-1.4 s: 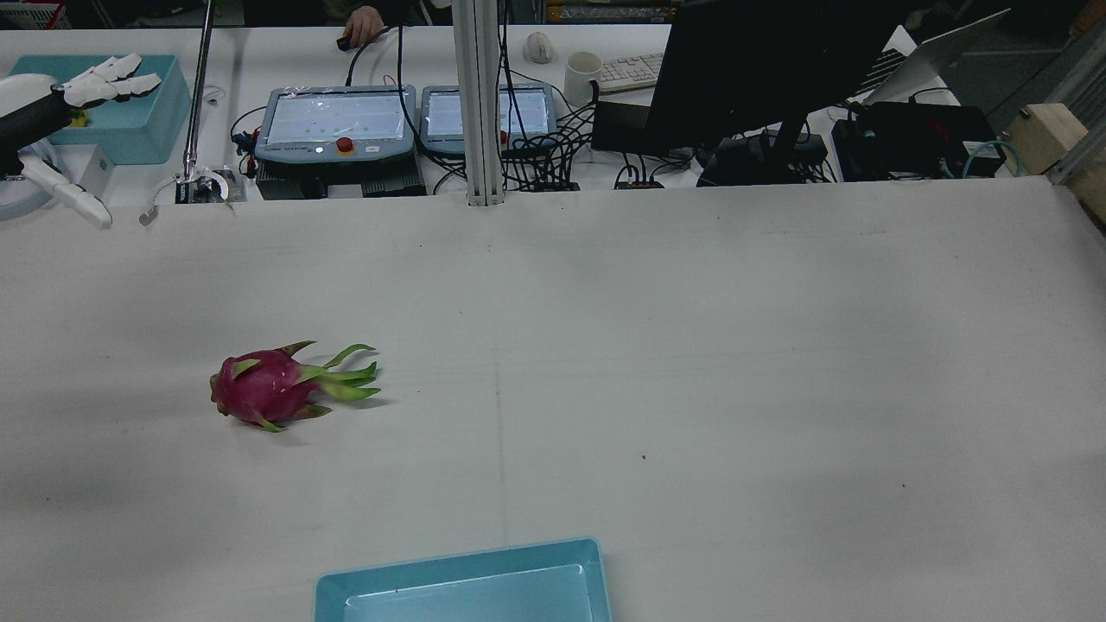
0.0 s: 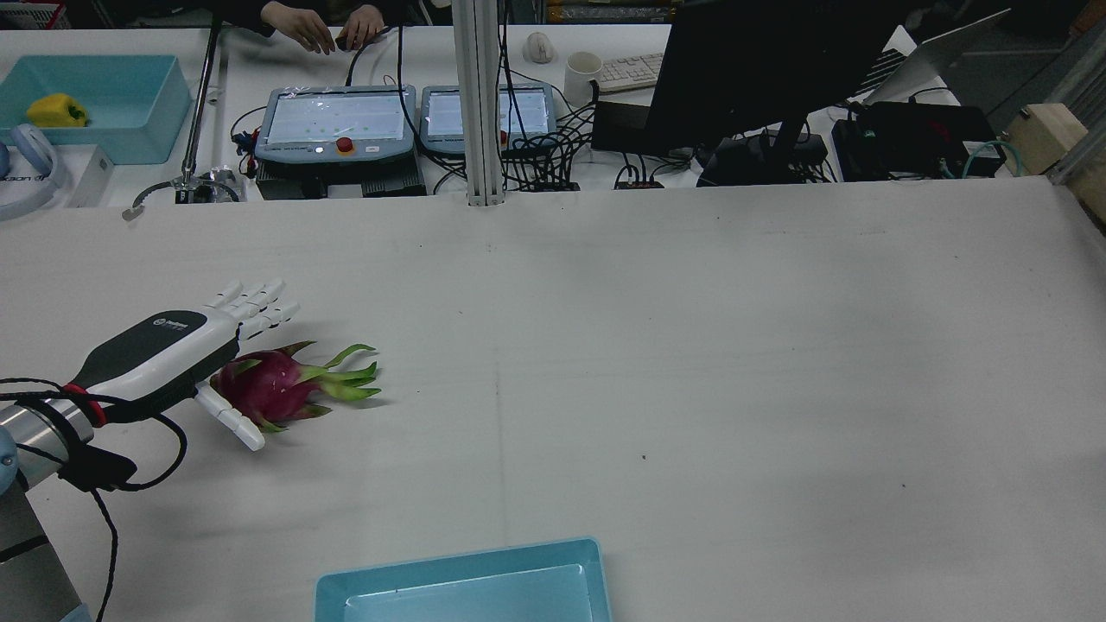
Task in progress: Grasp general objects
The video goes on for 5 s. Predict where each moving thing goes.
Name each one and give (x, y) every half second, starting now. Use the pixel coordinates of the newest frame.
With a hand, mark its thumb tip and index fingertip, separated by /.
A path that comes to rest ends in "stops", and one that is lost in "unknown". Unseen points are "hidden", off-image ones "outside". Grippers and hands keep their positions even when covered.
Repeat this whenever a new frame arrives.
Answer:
pink dragon fruit: (280, 385) (280, 385) (280, 385) (280, 385) (281, 385) (283, 385) (286, 384) (287, 385) (288, 387) (295, 386) (324, 393)
white five-fingered robot hand: (259, 446)/(297, 306) (259, 447)/(300, 305) (258, 441)/(300, 295) (257, 439)/(298, 292) (255, 441)/(296, 299) (262, 438)/(278, 326) (266, 435)/(270, 339) (270, 434)/(266, 345) (274, 434)/(266, 346) (288, 425)/(274, 347) (319, 434)/(313, 347)

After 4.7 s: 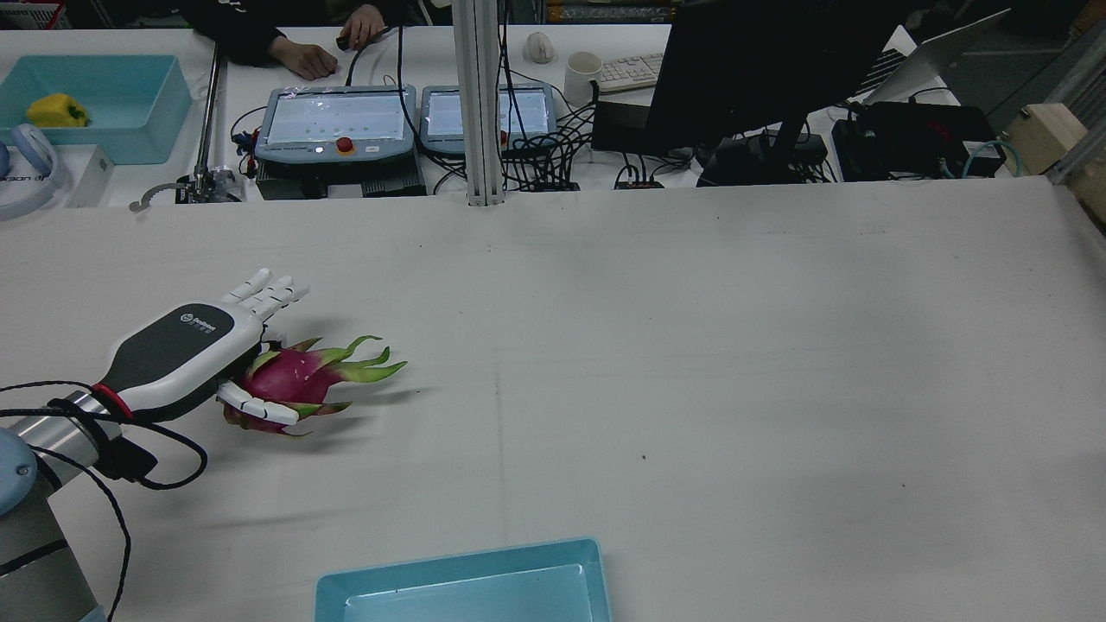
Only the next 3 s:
pink dragon fruit: (299, 384) (335, 398) (370, 458) (406, 530) (441, 593) (479, 604) (517, 615)
white five-fingered robot hand: (296, 420)/(278, 347) (330, 440)/(328, 347) (356, 497)/(367, 400) (379, 565)/(403, 468) (402, 616)/(438, 518) (418, 576)/(467, 473) (435, 536)/(495, 427)

